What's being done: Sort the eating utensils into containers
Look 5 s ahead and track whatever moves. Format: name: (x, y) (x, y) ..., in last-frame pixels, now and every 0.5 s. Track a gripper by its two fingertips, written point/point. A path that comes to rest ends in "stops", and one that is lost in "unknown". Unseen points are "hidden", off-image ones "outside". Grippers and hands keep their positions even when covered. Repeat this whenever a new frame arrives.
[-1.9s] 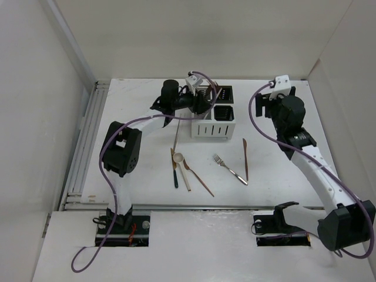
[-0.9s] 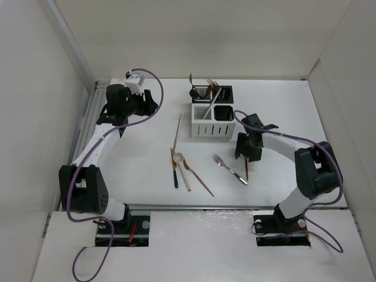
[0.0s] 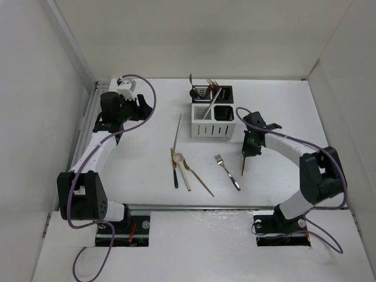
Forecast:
copper knife: (244, 153) (244, 116) (244, 79) (234, 87) (223, 96) (219, 100) stops
robot's left gripper: (141, 107)/(152, 108) (141, 108)/(151, 110) (141, 110)/(152, 112) (143, 113)/(154, 115) (162, 123)/(170, 126) (173, 127)/(179, 130) (174, 128)/(179, 130) (173, 128)/(179, 131) (174, 129)/(180, 131) (175, 130)/(181, 132) (174, 132)/(178, 133)
robot's right gripper: (244, 155)/(245, 156) (248, 130)/(250, 130) (241, 84)/(242, 84) (221, 95)/(222, 95) (219, 106)/(230, 106) (231, 89)/(248, 89) (241, 91)/(259, 92) (244, 94)/(263, 95) (247, 96)/(266, 98) (249, 98)/(268, 100) (251, 98)/(270, 100)

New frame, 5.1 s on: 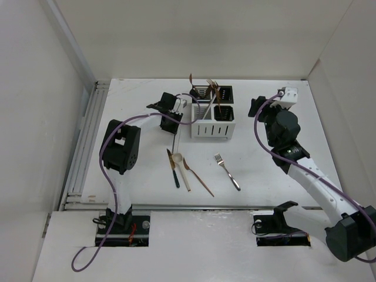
silver chopstick: (175, 133) (163, 133) (163, 131) (161, 115) (174, 99) (206, 90) (211, 95) (210, 103) stops
robot's left gripper: (173, 132)/(176, 133) (162, 130)/(167, 132) (163, 132)/(164, 132) (161, 125)/(162, 125) (172, 92)/(173, 92) (212, 81)/(213, 82) (209, 99)/(210, 99) (197, 99)/(206, 105) (148, 96)/(163, 100) (134, 119)/(152, 121) (130, 118)/(148, 120)
robot's right gripper: (251, 98)/(271, 100) (252, 98)/(271, 100) (253, 99)/(273, 101) (254, 99)/(274, 102) (254, 101)/(274, 104) (257, 100)/(277, 103) (262, 99)/(282, 102) (254, 95)/(279, 96) (218, 140)/(239, 134) (219, 174)/(237, 170) (224, 172)/(226, 172)

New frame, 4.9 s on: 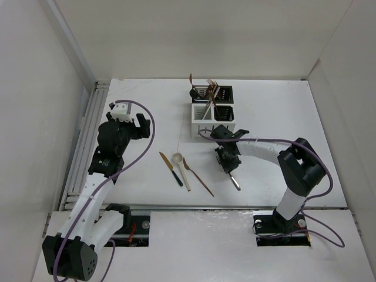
silver fork: (227, 171) (214, 148) (222, 74) (227, 65) (227, 71) (224, 81) (218, 90) stops
copper fork: (197, 177) (197, 177) (197, 177) (197, 177) (197, 177) (197, 177) (197, 177) (197, 177) (198, 177) (200, 171) (217, 113)
robot's left gripper: (131, 118)/(149, 120) (128, 118)/(146, 119) (127, 120)/(144, 120) (131, 102)/(148, 103) (133, 104)/(149, 104) (134, 104)/(150, 105) (132, 109)/(149, 109) (131, 120)/(148, 120) (129, 122)/(146, 122) (128, 123)/(145, 124) (128, 125)/(145, 125)
robot's right gripper: (224, 173)/(228, 172) (215, 170)/(216, 169) (219, 66)/(221, 65) (224, 63)/(225, 62) (225, 69)/(227, 69) (222, 77)/(229, 75) (217, 82)/(238, 75) (191, 179)/(201, 164) (189, 173)/(196, 166) (192, 168)/(193, 167) (203, 98)/(205, 98)

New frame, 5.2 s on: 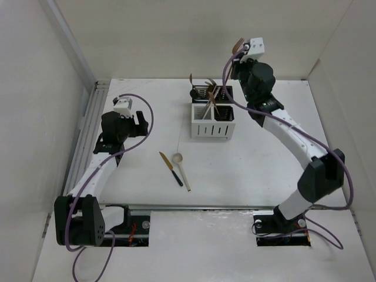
copper fork: (233, 61) (230, 75) hidden (231, 87) stops
white chopstick: (179, 135) (179, 135) (179, 135) (179, 135) (179, 134) (176, 133) (171, 130) (167, 124) (179, 93) (202, 77) (210, 95)
robot's left gripper: (131, 122)/(147, 123) (137, 111)/(152, 112) (150, 113)/(163, 116) (171, 119)/(182, 124) (173, 130)/(184, 136) (174, 131)/(179, 133) (172, 129)/(173, 129) (168, 125)/(169, 126) (171, 84)/(173, 84) (205, 86)/(206, 87) (206, 97)/(207, 97)
robot's right gripper: (231, 57)/(232, 57) (228, 68)/(230, 68) (222, 79)/(231, 77) (230, 61)/(249, 58) (239, 76)/(259, 74) (251, 74)/(272, 73) (257, 77)/(278, 76) (262, 79)/(284, 79) (261, 80)/(282, 81) stops

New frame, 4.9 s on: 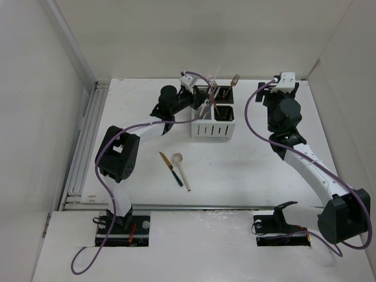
white chopstick: (210, 91) (212, 104) stops
beige spoon: (182, 169) (182, 169) (182, 169) (182, 169) (182, 169) (187, 162) (198, 121) (214, 70) (206, 51) (199, 67) (196, 78)
robot's left gripper: (208, 93)/(208, 94) (200, 104)/(207, 109) (172, 85)/(184, 91) (125, 111)/(142, 112) (125, 121)/(141, 120) (124, 122)/(139, 120) (118, 121)/(133, 118) (122, 116)/(136, 113) (123, 113)/(137, 110) stops
robot's right gripper: (260, 82)/(283, 82) (259, 84)/(282, 82) (224, 94)/(249, 83) (170, 163)/(183, 147) (175, 171)/(186, 163) (184, 166)/(186, 165) (210, 69)/(213, 67) (219, 58)/(222, 57) (198, 54)/(200, 52) (193, 72)/(195, 71) (190, 79)/(200, 73)

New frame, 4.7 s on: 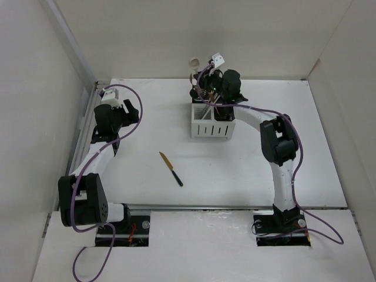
beige spoon: (197, 73) (196, 81) (195, 89) (194, 96) stops
gold knife with dark green handle: (172, 169) (172, 169) (172, 169) (172, 169) (172, 169) (189, 124) (211, 73) (220, 92) (218, 100) (216, 106) (215, 106)
robot's left gripper: (123, 113)/(137, 110) (123, 112)/(137, 110) (120, 111)/(135, 109) (115, 115)/(131, 113) (116, 119)/(131, 116) (115, 120)/(130, 117) (114, 117)/(129, 114) (117, 111)/(131, 109) (117, 111)/(132, 109) (116, 110)/(132, 108) (117, 113)/(132, 111)
robot's right gripper: (192, 76)/(196, 73) (190, 74)/(202, 66) (172, 106)/(183, 86) (169, 171)/(177, 156) (174, 175)/(177, 170) (176, 159)/(177, 158) (215, 76)/(217, 75) (219, 99)/(221, 98) (218, 105)/(221, 103) (217, 106)/(227, 101) (262, 66)/(285, 69)

